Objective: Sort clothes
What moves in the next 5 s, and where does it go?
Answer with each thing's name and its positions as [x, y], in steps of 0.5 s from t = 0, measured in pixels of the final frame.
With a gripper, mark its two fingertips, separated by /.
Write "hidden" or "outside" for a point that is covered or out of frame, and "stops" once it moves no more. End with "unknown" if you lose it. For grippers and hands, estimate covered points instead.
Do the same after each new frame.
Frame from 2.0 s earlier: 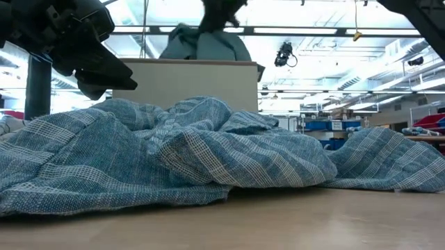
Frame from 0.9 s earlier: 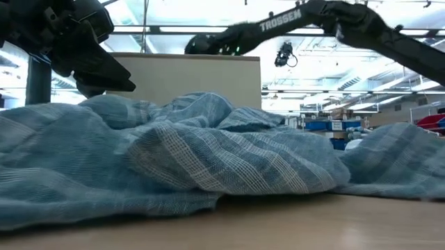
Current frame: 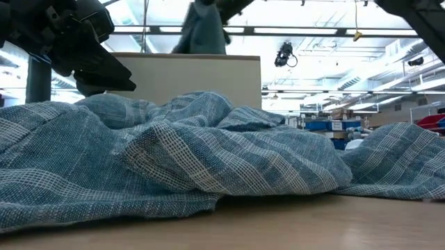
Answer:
dark teal cloth: [202, 52] [206, 80] [207, 86] [207, 87] [207, 87] [207, 87] [207, 87] hidden hidden hidden hidden
blue plaid cloth: [188, 160] [188, 160] [188, 160] [188, 160] [188, 160] [188, 160] [188, 160] [193, 151] [202, 101] [190, 29] [182, 21]
robot's left gripper: [135, 88]/[130, 78] [134, 90]/[129, 80] [133, 91]/[128, 82] [133, 92]/[128, 82] [133, 92]/[128, 82] [133, 91]/[129, 81] [132, 92]/[128, 82] [132, 93]/[128, 82] [128, 101]/[124, 91] stops
robot's right gripper: [183, 32]/[190, 43] [186, 65]/[189, 67] [196, 57]/[201, 61] [235, 16]/[239, 24] outside/[292, 8] [269, 58]/[268, 67] [209, 104]/[217, 110] [203, 162]/[205, 162] [219, 9]/[219, 10] outside outside

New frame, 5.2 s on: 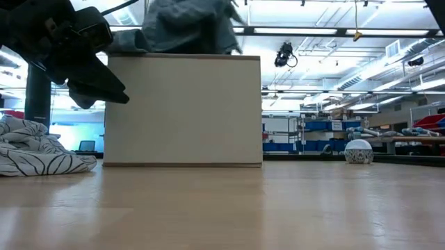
blue plaid cloth: [184, 28] [174, 56] hidden hidden hidden hidden hidden hidden hidden hidden hidden
white cloth with black lines: [29, 149] [29, 149] [29, 149] [29, 149] [29, 149] [29, 149] [31, 146] [62, 124] [131, 75] [169, 17] [195, 24]
robot's left gripper: [128, 100]/[124, 91] [128, 100]/[124, 90] [123, 107]/[119, 97] [120, 109]/[116, 97] [74, 111]/[71, 101] outside outside [61, 40]/[61, 39] outside outside outside
robot's right gripper: outside [178, 39]/[179, 40] [168, 120]/[174, 122] [176, 73]/[186, 81] [218, 32]/[225, 43] [267, 39]/[270, 51] [303, 61]/[308, 74] [309, 113]/[313, 127] [310, 143]/[315, 150] stops

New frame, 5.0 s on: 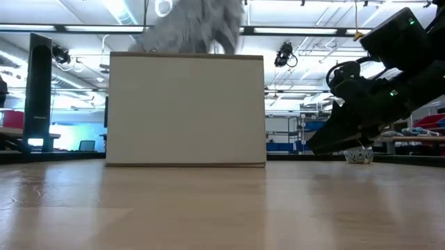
beige storage box: [186, 110] [186, 110] [186, 110] [186, 110] [186, 110] [186, 110] [192, 110] [197, 110] stops
robot's left gripper: outside [205, 46]/[205, 46] [211, 137]/[211, 137] [228, 109]/[233, 108] [223, 55]/[228, 52] [177, 58]/[182, 57] [185, 124]/[191, 122] [193, 72]/[198, 67] [175, 5]/outside [127, 5]/outside [115, 70]/[107, 63]
robot's right gripper: [308, 145]/[313, 152] [308, 146]/[314, 152] [310, 148]/[316, 154] [310, 149]/[316, 155] [310, 149]/[316, 155] [310, 148]/[316, 155] [309, 147]/[315, 153] [307, 144]/[313, 152] [308, 146]/[312, 150] [310, 142]/[310, 144] [327, 106]/[319, 118]

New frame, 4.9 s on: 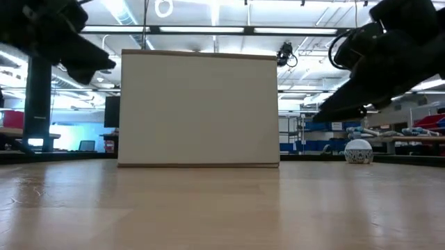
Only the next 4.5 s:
robot's left gripper: [114, 64]/[107, 56] [108, 85]/[99, 79] [108, 60]/[98, 53] [104, 55]/[94, 47] [104, 52]/[94, 43] stops
robot's right gripper: [319, 108]/[312, 120] [340, 96]/[332, 107] [357, 78]/[347, 92] [371, 84]/[357, 98] [373, 95]/[359, 107] [376, 94]/[359, 103] [381, 84]/[365, 103] [377, 75]/[361, 95] stops

